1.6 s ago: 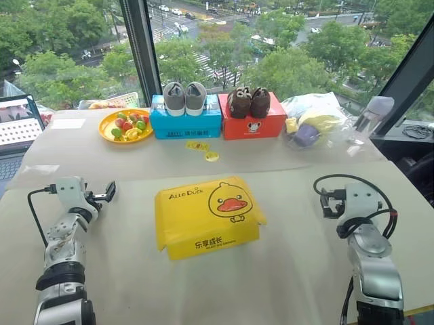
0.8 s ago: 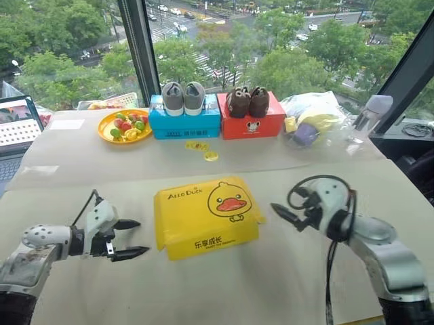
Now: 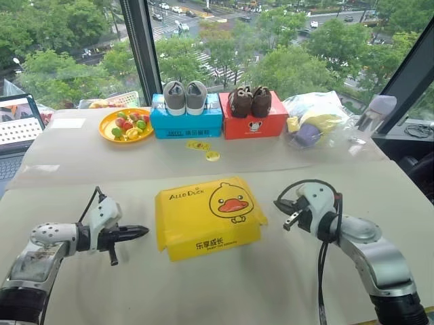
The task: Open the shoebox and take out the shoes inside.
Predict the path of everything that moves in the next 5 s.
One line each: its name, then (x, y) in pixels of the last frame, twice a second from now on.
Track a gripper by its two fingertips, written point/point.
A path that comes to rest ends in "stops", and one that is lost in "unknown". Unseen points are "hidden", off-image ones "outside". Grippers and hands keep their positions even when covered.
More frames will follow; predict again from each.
yellow duck shoebox: (208, 218) (205, 215) (202, 213) (204, 215) (205, 217) (206, 218) (205, 216) (203, 212) (201, 207) (199, 203) (197, 198)
left gripper: (149, 231)/(149, 229) (156, 227)/(156, 225) (163, 224)/(163, 222) (144, 235)/(144, 232) (121, 244)/(121, 241) (128, 240)/(128, 238) (138, 239)/(138, 236) (141, 235)/(141, 233) (145, 232)/(145, 229) (147, 229)/(146, 227) (146, 226)/(146, 224)
right gripper: (273, 202)/(275, 200) (260, 208)/(262, 206) (247, 214)/(248, 212) (245, 237)/(246, 234) (243, 265)/(244, 262) (237, 267)/(238, 265) (232, 268)/(232, 266) (232, 267)/(233, 265) (233, 266)/(234, 264) (224, 247)/(225, 245) (219, 209)/(220, 207)

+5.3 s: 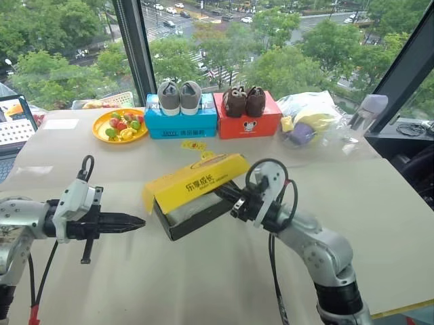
yellow duck shoebox: (195, 196) (185, 184) (184, 185) (189, 192) (189, 192) (189, 192) (190, 190) (195, 186) (201, 188) (201, 199) (201, 201)
green shoe with white sole: (198, 207) (198, 207) (198, 207) (198, 207) (198, 207) (199, 207) (199, 204) (189, 181) (195, 169) (225, 118) (277, 163)
green shoe with white sole: hidden (185, 192) (185, 192) (185, 192) (185, 192) (185, 192) (187, 189) (190, 192) (195, 189) (195, 195) (195, 196)
left gripper: (146, 223)/(146, 221) (145, 207)/(145, 204) (150, 203)/(149, 200) (153, 210)/(153, 208) (150, 220)/(150, 217) (150, 221)/(150, 218) (152, 218)/(151, 215) (153, 217)/(153, 215) stops
right gripper: (214, 191)/(215, 189) (199, 167)/(200, 165) (205, 152)/(206, 150) (205, 181)/(211, 171) (193, 209)/(206, 192) (193, 216)/(205, 199) (194, 210)/(203, 201) (186, 186)/(193, 179) (188, 173)/(195, 167) (219, 116)/(226, 113) (265, 168)/(272, 161)

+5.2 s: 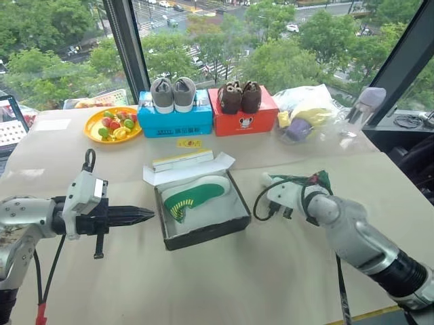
yellow duck shoebox: (201, 201) (201, 201) (202, 201) (202, 202) (200, 204) (199, 204) (199, 204) (199, 204) (191, 208) (178, 214) (178, 214)
green shoe with white sole: (297, 186) (297, 199) (294, 206) (298, 210) (298, 210) (298, 210) (298, 205) stops
green shoe with white sole: (195, 196) (195, 196) (196, 196) (198, 197) (194, 200) (195, 200) (195, 202) (195, 204) (189, 189) (190, 164) (251, 178)
right gripper: (282, 194)/(288, 186) (277, 202)/(288, 189) (246, 179)/(261, 155) (217, 185)/(228, 166) (214, 197)/(222, 173) (208, 196)/(217, 174) (211, 207)/(221, 185) (212, 204)/(219, 191) (211, 188)/(215, 182) (214, 170)/(220, 164) (272, 189)/(276, 187)

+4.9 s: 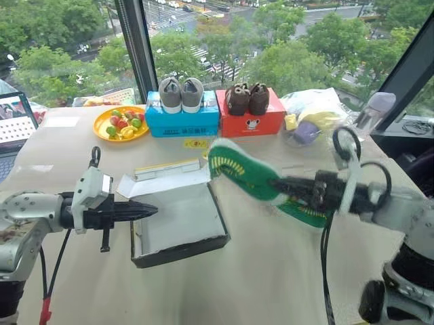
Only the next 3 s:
green shoe with white sole: (247, 172) (278, 219) (286, 221) (296, 219) stops
left gripper: (159, 211)/(158, 209) (161, 213)/(161, 210) (161, 213)/(161, 211) (165, 212)/(164, 209) (149, 193)/(147, 191) (117, 187)/(113, 186) (106, 211)/(103, 210)
right gripper: (269, 183)/(273, 180) (293, 232)/(298, 235) (299, 233)/(303, 236) (311, 213)/(316, 209) (294, 220)/(300, 214) (269, 232)/(288, 223) (275, 238)/(304, 230)

